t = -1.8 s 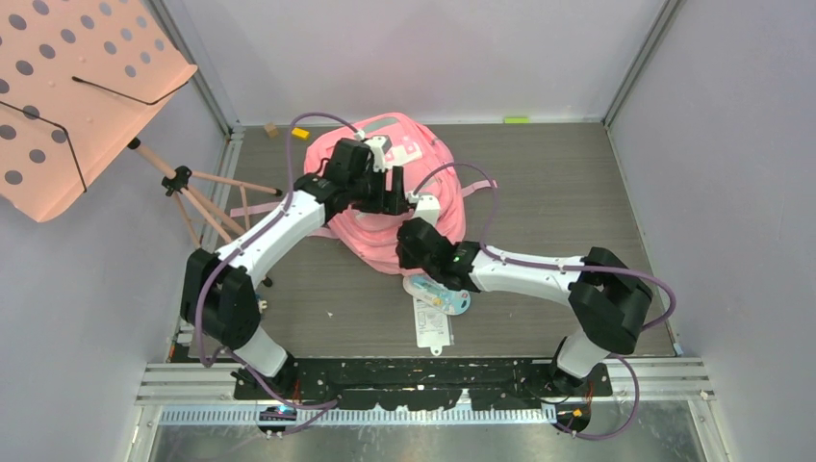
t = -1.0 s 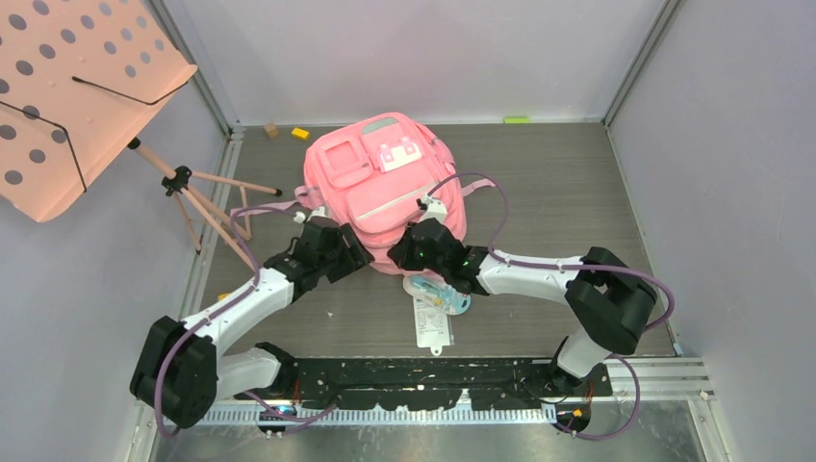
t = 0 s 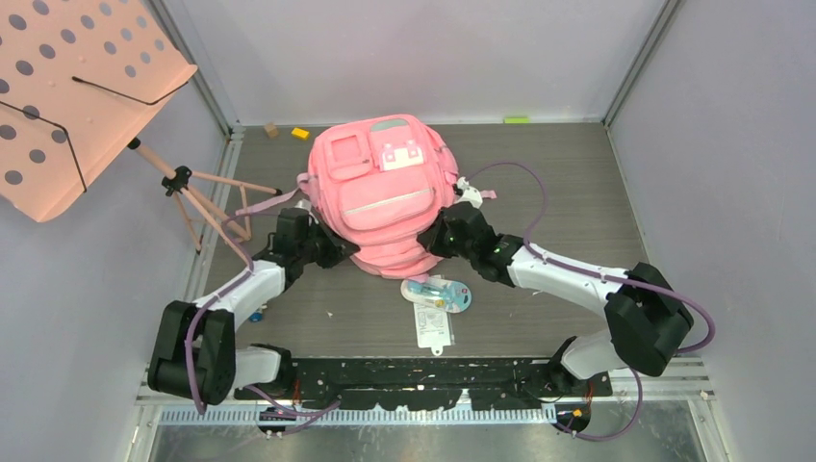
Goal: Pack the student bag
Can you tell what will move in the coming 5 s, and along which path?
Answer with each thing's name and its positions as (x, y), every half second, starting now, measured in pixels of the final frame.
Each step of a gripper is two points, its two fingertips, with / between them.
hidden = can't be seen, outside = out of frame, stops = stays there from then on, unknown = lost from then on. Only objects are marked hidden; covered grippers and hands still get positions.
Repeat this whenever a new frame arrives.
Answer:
robot's left gripper: (355, 248)/(355, 247) (328, 238)/(329, 237) (305, 239)/(321, 227) (344, 271)/(360, 259) (347, 267)/(362, 254) (348, 265)/(357, 255) (352, 260)/(354, 259) (353, 261)/(354, 260) (353, 256)/(354, 255) (350, 252)/(352, 251) (319, 255)/(348, 242)
robot's right gripper: (422, 239)/(422, 239) (435, 230)/(436, 230) (435, 225)/(436, 225) (435, 226)/(435, 226) (437, 227)/(438, 227) (437, 227)/(438, 227) (442, 223)/(443, 223) (449, 205)/(450, 205) (447, 188)/(447, 188) (443, 180)/(447, 179) (453, 157)/(475, 155)

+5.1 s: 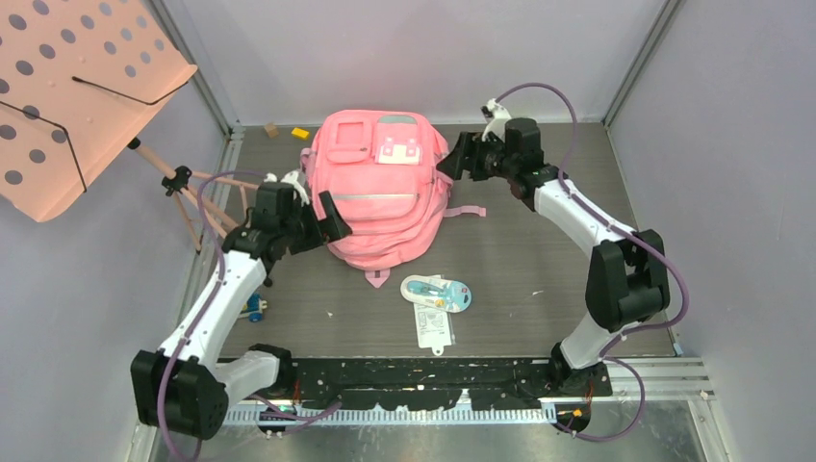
robot's left gripper: (319, 241)/(350, 230) (322, 213)/(345, 200) (319, 201)/(341, 190) (321, 204)/(341, 193) (321, 205)/(341, 194) (320, 205)/(342, 194) (323, 208)/(342, 198) (327, 207)/(341, 199) (330, 207)/(338, 203) stops
robot's right gripper: (437, 168)/(459, 166) (402, 181)/(422, 180) (396, 179)/(416, 179) (400, 192)/(417, 191) (409, 202)/(424, 200) (422, 206)/(436, 196) (417, 213)/(426, 200) (421, 211)/(426, 203) (422, 216)/(422, 216) (415, 228)/(415, 227) (395, 234)/(395, 234)

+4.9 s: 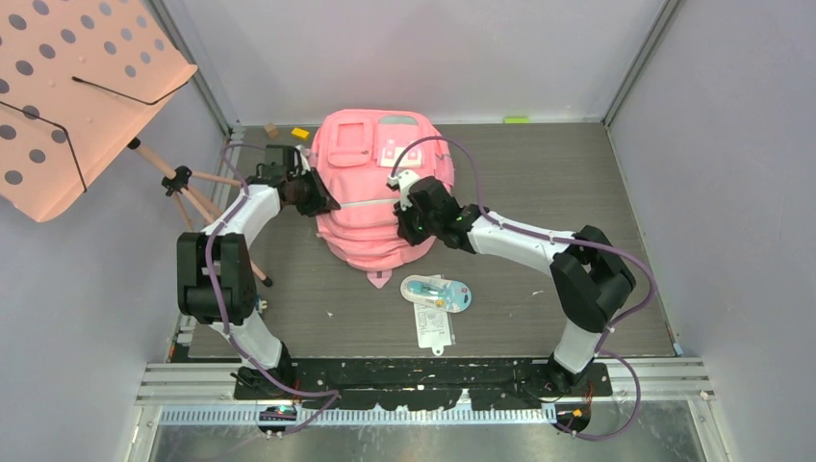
robot's left gripper: (336, 209)/(340, 206) (343, 210)/(348, 208) (349, 209)/(353, 207) (353, 210)/(357, 208) (331, 197)/(359, 195) (377, 205)/(401, 231) (373, 199)/(396, 226) (366, 195)/(391, 221) (363, 190)/(389, 216) stops
robot's right gripper: (400, 234)/(400, 233) (370, 235)/(370, 235) (361, 236)/(361, 236) (347, 235)/(354, 230) (372, 218)/(393, 205) (471, 223)/(494, 227) (468, 230)/(491, 236) (467, 231)/(489, 237) (467, 232)/(489, 238) (466, 235)/(487, 241) (463, 244)/(483, 250)

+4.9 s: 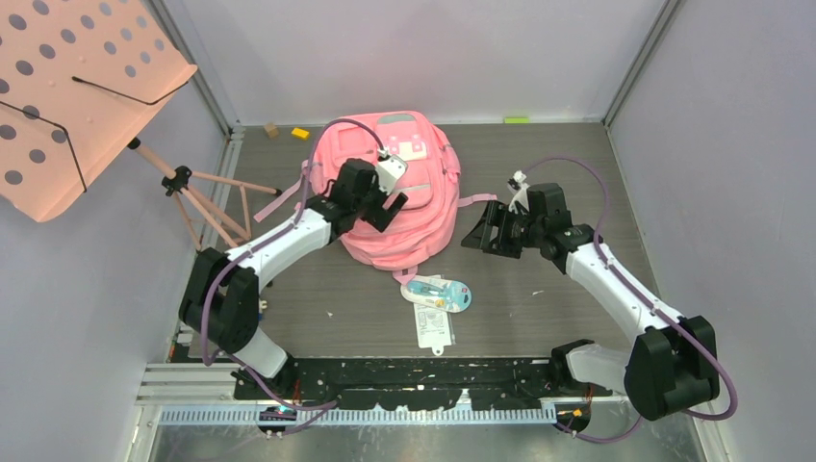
blue correction tape blister pack: (436, 294) (436, 294) (436, 294) (437, 294) (430, 292) (426, 285) (451, 255) (452, 234) (422, 213) (408, 206) (395, 205)
robot's left gripper: (360, 190)/(388, 213) (361, 186)/(385, 204) (380, 203)/(382, 204) (370, 195)/(372, 196) (370, 197)/(372, 198) (367, 194)/(369, 195) (353, 185)/(355, 186) (355, 188)/(356, 189) (358, 190)/(360, 191) stops
robot's right gripper: (463, 243)/(483, 249) (462, 254)/(480, 259) (464, 275)/(483, 281) (461, 289)/(477, 299) (453, 283)/(461, 290) (454, 278)/(455, 278) (472, 236)/(472, 236) (475, 222)/(475, 222) (439, 200)/(439, 200) (430, 191)/(430, 191) (426, 199)/(426, 199)

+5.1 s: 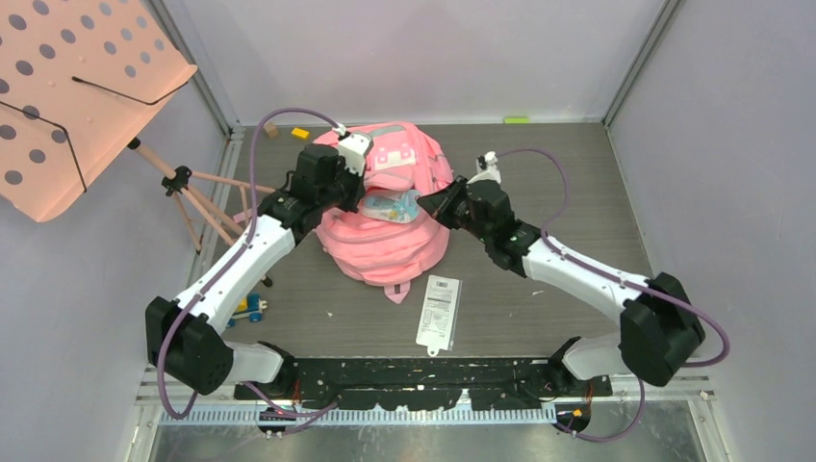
pink backpack: (383, 204) (370, 200) (367, 197) (366, 195) (363, 189) (360, 175) (358, 166) (358, 166) (359, 170) (362, 182) (363, 191)
blue correction tape blister pack: (390, 205) (361, 183) (360, 181) (360, 181) (356, 172) (354, 155) (357, 144) (357, 144) (356, 151) (354, 170) (352, 185)
small clear tape roll: hidden hidden hidden hidden hidden (380, 248) hidden hidden hidden hidden (422, 275)
robot's left gripper: (363, 189)/(364, 190) (352, 165)/(354, 166) (349, 164)/(350, 165) (348, 166)/(350, 167) (341, 153)/(343, 153) (338, 124)/(340, 124) (342, 118)/(344, 118) (344, 119)/(346, 119) (345, 125)/(346, 124) (344, 157)/(345, 157) (339, 181)/(341, 181)
robot's right gripper: (419, 201)/(420, 202) (378, 177)/(379, 177) (370, 166)/(388, 169) (375, 166)/(405, 166) (427, 225)/(454, 221) (373, 285)/(393, 270) (352, 263)/(370, 247) (358, 261)/(375, 245) (385, 272)/(401, 260) (415, 272)/(438, 261) (429, 271)/(447, 265)

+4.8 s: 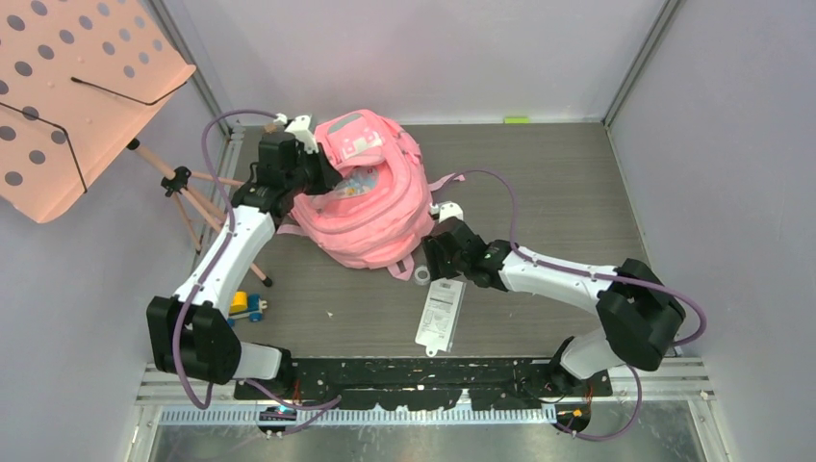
small clear tape roll: (422, 274) (422, 275) (422, 275) (424, 271) (433, 260) (406, 215) hidden hidden hidden hidden hidden
robot's right gripper: (430, 267)/(450, 261) (425, 272)/(441, 268) (422, 270)/(433, 267) (427, 270)/(432, 269) (439, 257)/(444, 256) (420, 210)/(426, 208) (386, 195)/(390, 193) (382, 171)/(390, 170) (374, 182)/(398, 178) (428, 206)/(457, 205) (436, 293)/(467, 294)

